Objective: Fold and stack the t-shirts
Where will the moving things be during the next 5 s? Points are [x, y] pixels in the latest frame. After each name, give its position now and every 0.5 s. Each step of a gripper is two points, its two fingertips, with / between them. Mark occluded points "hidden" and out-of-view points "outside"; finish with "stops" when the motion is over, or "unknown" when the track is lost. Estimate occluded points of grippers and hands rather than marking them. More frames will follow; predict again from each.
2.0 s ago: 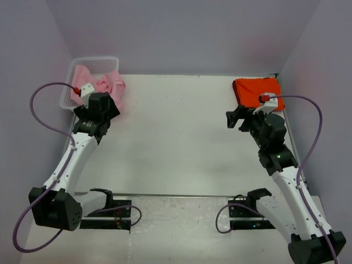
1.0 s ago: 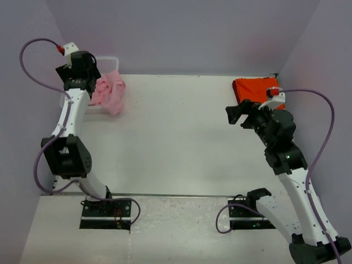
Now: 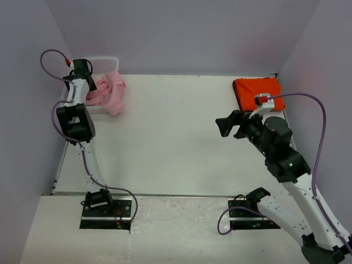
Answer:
pink t-shirt: [101, 91] [101, 91] [104, 90] [115, 97] [132, 127] [143, 161] [142, 160] [142, 153] [151, 100] [149, 117] [156, 134]
robot's left gripper: [74, 96]/[88, 91] [79, 95]/[84, 93] [85, 82]/[85, 82] [88, 15]/[88, 15] [122, 76]/[122, 76] [129, 111]/[129, 111] [127, 103]/[127, 103] [128, 104]/[128, 104] [100, 70]/[100, 70] [79, 69]/[79, 69] [132, 78]/[132, 78]
robot's right gripper: [217, 119]/[235, 116] [217, 120]/[236, 118] [211, 122]/[229, 120] [203, 123]/[221, 122] [197, 128]/[213, 125] [174, 156]/[189, 150] [167, 156]/[179, 151] [173, 143]/[173, 143] [205, 72]/[205, 72] [226, 109]/[226, 109] [211, 125]/[211, 125]

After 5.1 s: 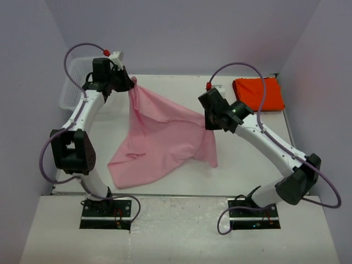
pink t-shirt: [161, 138] [169, 128] [175, 123] [177, 127] [178, 131] [179, 133] [179, 133] [178, 133] [175, 138] [177, 143] [180, 148]
robot's left gripper: [134, 84]/[134, 84] [151, 65]/[151, 65] [152, 76]/[162, 77] [137, 82]/[152, 82] [150, 111]/[159, 113] [155, 125]/[161, 127] [158, 133]/[164, 135] [161, 135]/[161, 135] [164, 137]/[164, 137] [164, 129]/[164, 129] [156, 124]/[156, 124]
robot's right gripper: [211, 124]/[211, 124] [221, 110]/[221, 110] [219, 110]/[219, 110] [220, 112]/[220, 112] [226, 135]/[226, 135] [219, 122]/[229, 125] [218, 116]/[228, 119] [218, 115]/[227, 118] [199, 97]/[207, 98] [183, 110]/[191, 110] [177, 119]/[186, 119]

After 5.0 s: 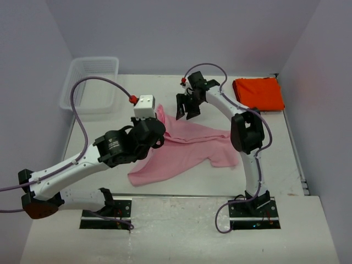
pink t-shirt: [180, 148] [180, 148] [180, 148] [181, 148] [182, 147] [183, 147] [183, 147] [183, 147] [184, 148] [187, 153] [188, 156]
robot's left gripper: [156, 124]/[156, 124] [163, 129]/[163, 129] [158, 131]/[158, 131] [159, 141]/[159, 141] [154, 152]/[154, 152] [154, 160]/[154, 160] [156, 158]/[156, 158] [157, 158]/[157, 158] [156, 157]/[156, 157] [153, 157]/[153, 157] [153, 157]/[153, 157]
robot's right gripper: [177, 119]/[186, 119] [162, 133]/[170, 132] [161, 136]/[169, 135] [169, 136]/[169, 136] [189, 126]/[189, 126] [181, 133]/[189, 132] [182, 140]/[188, 139] [185, 135]/[185, 135] [197, 121]/[197, 121] [218, 138]/[218, 138] [216, 135]/[227, 135]

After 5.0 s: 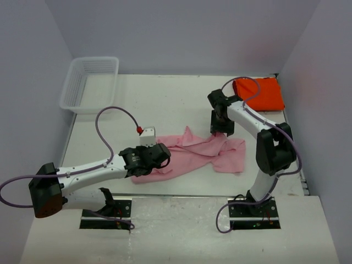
pink t-shirt: [188, 156] [188, 156] [186, 156] [186, 156] [186, 156] [185, 156] [184, 156] [184, 155] [184, 155] [190, 132] [171, 114]
robot's left gripper: [153, 157]/[153, 157] [157, 154]/[157, 154] [147, 141]/[147, 141] [151, 144]/[151, 144] [149, 144]/[149, 144] [139, 139]/[139, 139] [137, 141]/[137, 141] [137, 141]/[137, 141] [137, 141]/[137, 141] [134, 114]/[134, 114] [114, 77]/[114, 77]
robot's right gripper: [216, 135]/[227, 135] [195, 130]/[210, 125] [189, 141]/[203, 132] [187, 151]/[194, 144] [188, 153]/[194, 144] [180, 149]/[186, 140] [181, 151]/[185, 143] [184, 146]/[186, 142] [190, 140]/[190, 140] [219, 69]/[219, 69] [237, 66]/[237, 66]

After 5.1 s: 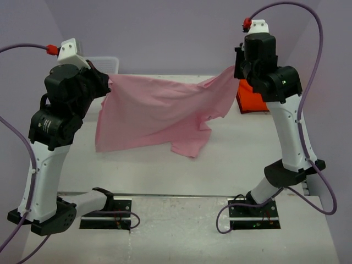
pink t-shirt: [164, 111] [207, 110] [195, 133] [188, 138] [190, 117] [191, 117] [191, 117] [191, 116] [191, 119] stops
robot's left gripper: [107, 75]/[107, 75] [104, 86]/[104, 86] [100, 79]/[100, 79] [139, 102]/[139, 102] [136, 94]/[136, 94] [132, 95]/[132, 95] [133, 92]/[133, 92] [136, 86]/[136, 86] [135, 107]/[135, 107] [133, 104]/[141, 105] [144, 88]/[144, 88]
robot's right gripper: [241, 65]/[241, 65] [286, 69]/[286, 69] [311, 82]/[311, 82] [218, 70]/[218, 70] [222, 68]/[222, 68] [221, 76]/[221, 76] [226, 80]/[226, 80] [230, 77]/[230, 77] [230, 87]/[230, 87] [224, 98]/[238, 96] [222, 86]/[229, 86]

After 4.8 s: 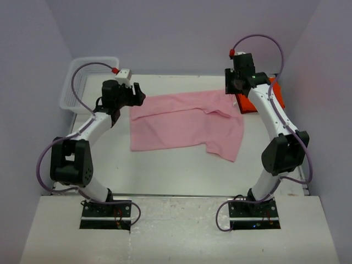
pink t-shirt: [190, 122] [190, 122] [189, 122] [186, 121] [184, 125] [182, 131] [180, 135] stops
robot's left gripper: [134, 94]/[145, 96] [146, 105]/[146, 105] [145, 104]/[145, 104] [142, 103]/[142, 103] [138, 103]/[138, 103] [134, 111]/[134, 111] [132, 114]/[137, 113] [137, 120]/[140, 120] [135, 128]/[137, 128] [135, 126]/[137, 125] [135, 124]/[137, 124]
robot's right gripper: [228, 90]/[235, 90] [218, 99]/[218, 99] [206, 107]/[206, 107] [196, 129]/[196, 129] [195, 139]/[195, 139] [194, 145]/[194, 145] [190, 131]/[205, 129] [205, 125]/[217, 125] [215, 128]/[225, 129] stops

